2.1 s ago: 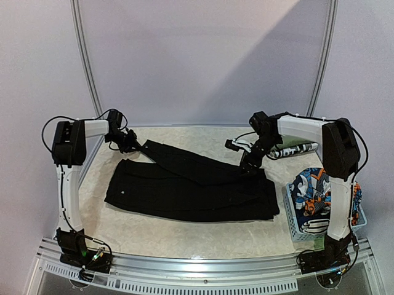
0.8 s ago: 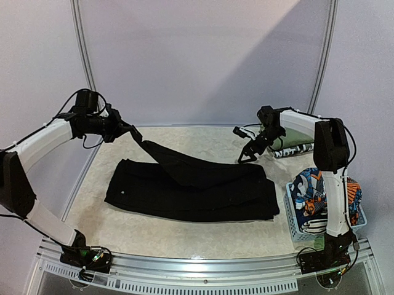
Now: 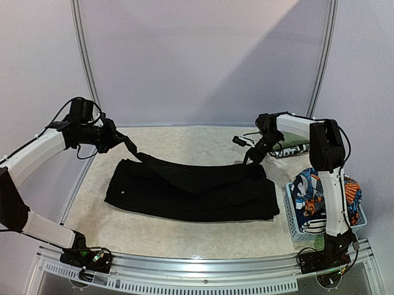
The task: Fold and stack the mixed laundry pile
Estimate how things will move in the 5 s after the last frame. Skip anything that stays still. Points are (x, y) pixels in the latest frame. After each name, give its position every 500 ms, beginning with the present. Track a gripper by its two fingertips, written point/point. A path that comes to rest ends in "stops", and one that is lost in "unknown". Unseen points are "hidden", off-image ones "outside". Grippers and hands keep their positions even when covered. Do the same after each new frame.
robot's left gripper: (126, 138)/(126, 138) (121, 161)/(122, 161) (119, 174)/(119, 174) (123, 157)/(123, 157) (125, 162)/(125, 162) (121, 169)/(121, 169) (124, 150)/(124, 150) (125, 170)/(125, 169) (117, 161)/(124, 160) (182, 155)/(190, 158) (208, 179)/(214, 183)
robot's right gripper: (243, 168)/(244, 167) (247, 173)/(248, 172) (252, 172)/(252, 171) (251, 171)/(252, 171) (251, 171)/(252, 171) (251, 171)/(252, 171) (251, 171)/(251, 171) (251, 173)/(251, 173) (250, 175)/(253, 173) (247, 162)/(250, 160) (247, 169)/(249, 168)

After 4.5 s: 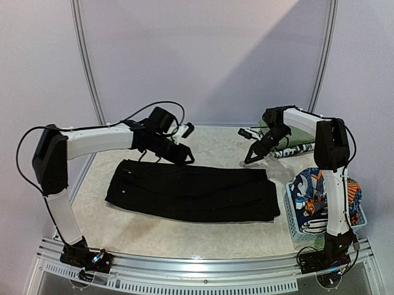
robot's left gripper: (185, 158)/(193, 161) (207, 179)/(214, 183) (208, 188)/(213, 193) (206, 194)/(212, 200) (206, 182)/(211, 191) (201, 193)/(206, 202) (176, 181)/(189, 186) (179, 187)/(189, 179) (190, 196)/(197, 186) (191, 201)/(196, 191) (194, 200)/(197, 192)
robot's right gripper: (247, 162)/(250, 160) (247, 169)/(249, 168) (248, 170)/(249, 169) (248, 170)/(249, 170) (246, 168)/(246, 168) (249, 174)/(249, 174) stops

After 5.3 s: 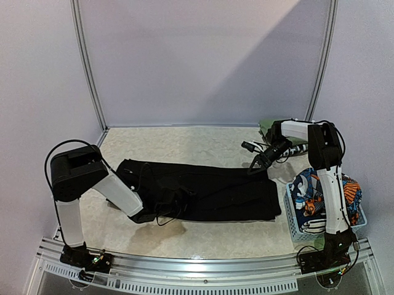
black buttoned shirt: (192, 191) (192, 191) (192, 191) (192, 191) (192, 192) (192, 192) (192, 193) (193, 193) (186, 185) (181, 179) (181, 179)
robot's left gripper: (195, 197)/(197, 192) (195, 187)/(195, 186) (194, 188)/(194, 188) (194, 192)/(194, 192) (195, 198)/(195, 198) (193, 200)/(194, 197) (174, 165)/(182, 160) (154, 189)/(154, 189) (144, 179)/(144, 179) (126, 172)/(144, 177) (145, 188)/(154, 200)
robot's right gripper: (249, 174)/(249, 174) (249, 174)/(249, 174) (253, 172)/(254, 172) (255, 177)/(255, 177) (256, 177)/(256, 177) (260, 177)/(260, 178) (265, 172)/(268, 171) (252, 187)/(256, 185) (240, 168)/(244, 165) (221, 151)/(229, 141) (244, 149)/(256, 141)

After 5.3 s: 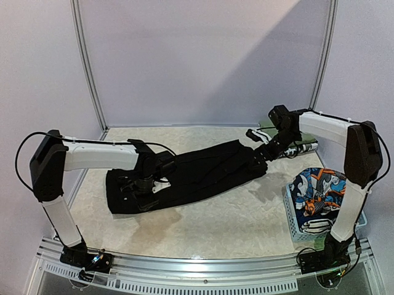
black buttoned shirt: (181, 179) (181, 180) (182, 186) (182, 194) (194, 201) (198, 203) stops
robot's left gripper: (139, 198)/(146, 210) (140, 210)/(142, 213) (159, 223)/(159, 223) (171, 236)/(171, 236) (227, 221)/(228, 222) (213, 170)/(226, 180) (188, 141)/(199, 139) (191, 152)/(198, 148) (186, 151)/(193, 146) (177, 144)/(185, 139) (163, 151)/(175, 148)
robot's right gripper: (250, 167)/(262, 160) (251, 161)/(262, 157) (253, 178)/(263, 175) (238, 166)/(247, 164) (221, 157)/(230, 155) (246, 147)/(258, 146) (238, 144)/(245, 145) (226, 151)/(232, 155) (223, 141)/(231, 145) (224, 139)/(232, 144) (238, 141)/(247, 144)

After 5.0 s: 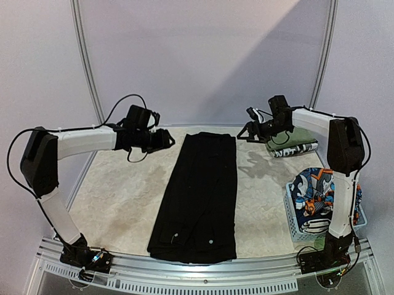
robot's left gripper: (164, 145)/(175, 142) (165, 186)/(175, 183) (166, 193)/(176, 189) (165, 193)/(176, 190) (145, 183)/(159, 188) (141, 232)/(153, 228) (149, 241)/(160, 235) (160, 245)/(170, 239) (163, 245)/(172, 240) (166, 245)/(173, 241) (168, 241)/(168, 241)
robot's right gripper: (237, 138)/(247, 141) (232, 165)/(240, 167) (229, 165)/(229, 165) (222, 157)/(231, 161) (257, 156)/(269, 149) (255, 224)/(252, 206) (252, 242)/(248, 228) (236, 236)/(239, 226) (244, 243)/(254, 241) (240, 242)/(247, 243) (243, 237)/(243, 237)

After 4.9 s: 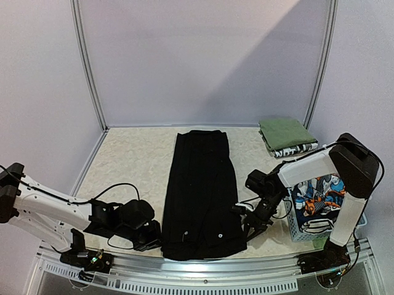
black buttoned shirt: (202, 197) (202, 194) (203, 179) (204, 172) (205, 165) (205, 163) (204, 163) (204, 163) (204, 163) (205, 162) (206, 160)
robot's left gripper: (166, 243)/(167, 243) (169, 225)/(169, 225) (170, 196)/(170, 195) (181, 170)/(181, 170) (180, 152)/(181, 152) (168, 142)/(176, 136) (169, 158)/(179, 155) (166, 164)/(177, 161) (163, 176)/(172, 175) (182, 164)/(187, 164) (169, 147)/(178, 144)
robot's right gripper: (244, 241)/(244, 241) (244, 219)/(244, 219) (243, 192)/(243, 192) (238, 167)/(238, 167) (233, 153)/(234, 153) (238, 148)/(244, 150) (240, 144)/(246, 144) (233, 156)/(239, 155) (223, 159)/(227, 157) (217, 144)/(221, 143) (231, 137)/(238, 137)

